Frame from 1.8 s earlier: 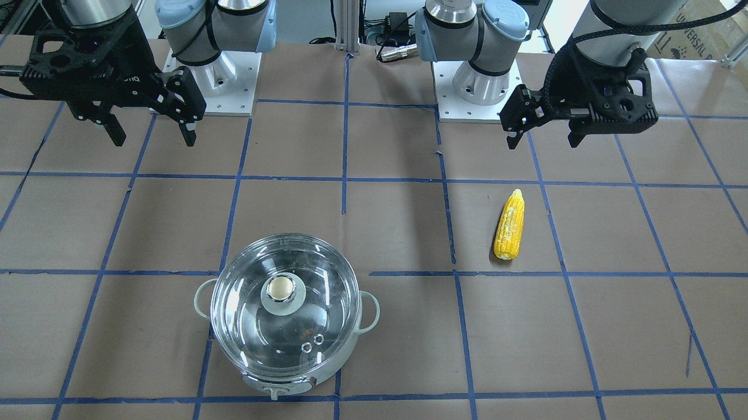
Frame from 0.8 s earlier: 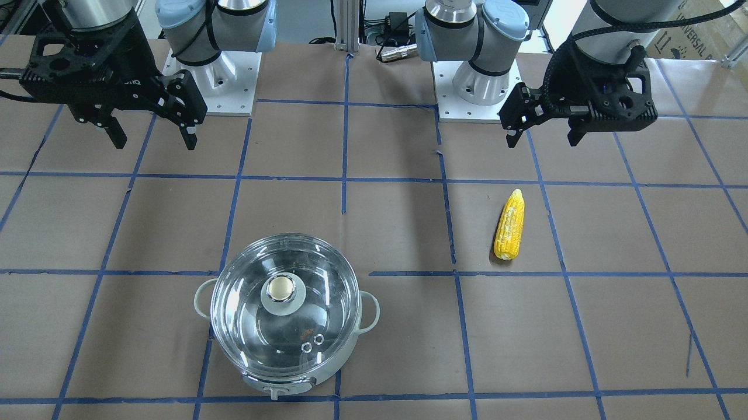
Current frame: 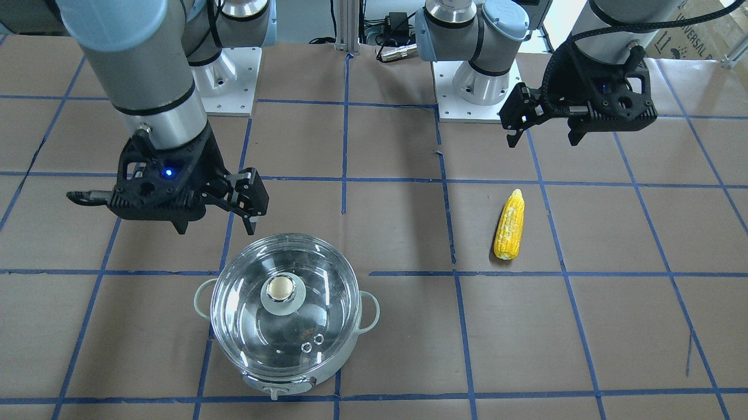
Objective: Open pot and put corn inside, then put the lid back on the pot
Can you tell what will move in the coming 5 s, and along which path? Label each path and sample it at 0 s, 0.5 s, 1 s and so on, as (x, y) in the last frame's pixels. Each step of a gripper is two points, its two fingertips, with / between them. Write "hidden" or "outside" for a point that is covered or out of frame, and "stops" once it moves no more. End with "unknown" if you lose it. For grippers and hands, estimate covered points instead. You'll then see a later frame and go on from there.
robot's left gripper: (568, 142)/(512, 144) (567, 138)/(510, 139) (565, 143)/(513, 142) (570, 180)/(526, 177) (549, 206)/(510, 200) (533, 212)/(496, 205) (525, 213)/(490, 207) (522, 221)/(497, 216) (516, 221)/(501, 218) (523, 217)/(508, 215) (528, 214)/(511, 212)
robot's right gripper: (251, 232)/(189, 231) (285, 265)/(225, 267) (298, 273)/(240, 275) (310, 295)/(252, 297) (307, 305)/(250, 306) (306, 303)/(251, 304) (307, 299)/(252, 301) (307, 295)/(253, 297) (304, 291)/(259, 292) (296, 291)/(266, 292) (296, 292)/(266, 292)

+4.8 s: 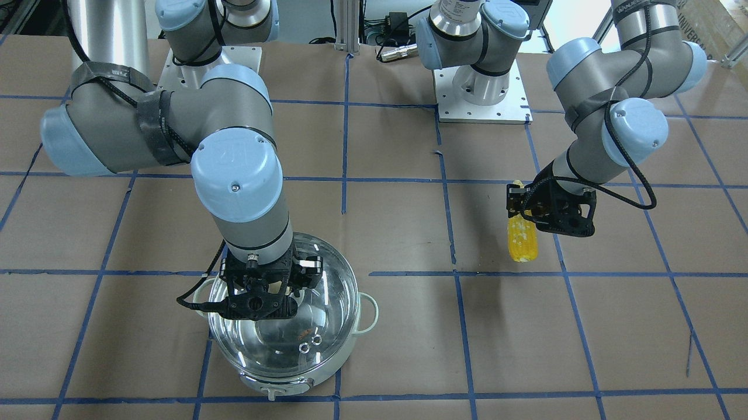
glass pot lid: (284, 304) (262, 290) (239, 276) (209, 253) (172, 222) (141, 210) (124, 208) (110, 208) (98, 208) (107, 210) (146, 223)
yellow corn cob: (521, 223) (480, 235) (438, 247) (401, 264) (369, 284) (332, 295) (316, 304) (306, 311) (297, 318) stops
robot's left gripper: (526, 216)/(510, 214) (525, 213)/(506, 210) (465, 225)/(444, 221) (401, 249)/(380, 246) (380, 264)/(359, 262) (344, 276)/(323, 275) (315, 285)/(302, 283) (310, 300)/(284, 297) (324, 298)/(271, 295) (408, 276)/(356, 274) (499, 203)/(446, 204)
robot's right gripper: (296, 291)/(267, 292) (292, 289)/(260, 290) (264, 270)/(226, 269) (237, 222)/(196, 220) (194, 198)/(151, 196) (152, 194)/(110, 191) (138, 187)/(95, 184) (128, 188)/(86, 184) (107, 191)/(65, 186) (106, 190)/(64, 185) (166, 206)/(123, 203)

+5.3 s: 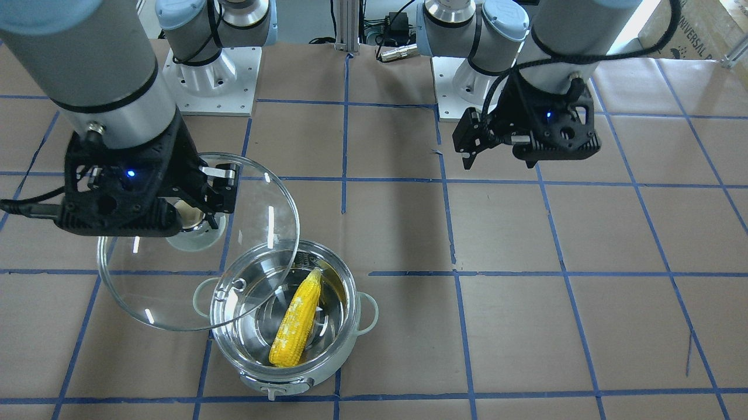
glass pot lid: (198, 241) (228, 277) (258, 312) (280, 337) (280, 332) (279, 327) (279, 321) (280, 312) (281, 303) stops
robot's left gripper: (525, 165)/(468, 166) (548, 153)/(490, 151) (556, 152)/(498, 152) stops
robot's right gripper: (216, 224)/(176, 224) (269, 267)/(232, 270) (282, 311)/(247, 314) (297, 322)/(264, 325) (297, 314)/(265, 318) (295, 307)/(263, 311) (293, 304)/(261, 308) (294, 288)/(263, 292) (294, 284)/(264, 287) (296, 289)/(266, 292) (297, 292)/(268, 296)

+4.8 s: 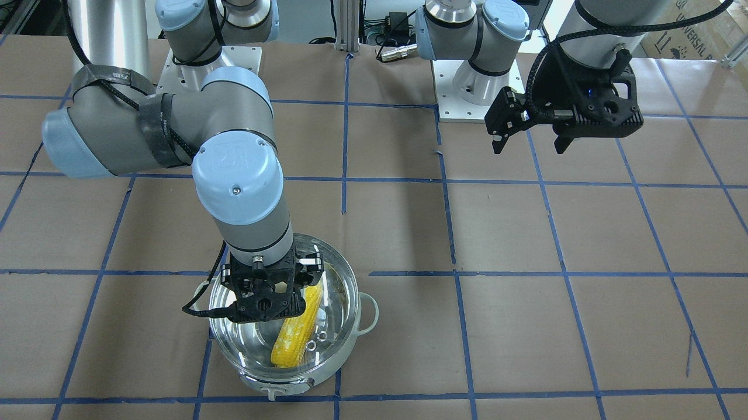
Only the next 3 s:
robot's right gripper: (297, 291)/(267, 295) (298, 292)/(268, 296) (295, 282)/(238, 288) (217, 229)/(151, 232) (192, 165)/(130, 166) (173, 148)/(107, 147) (171, 144)/(104, 143)

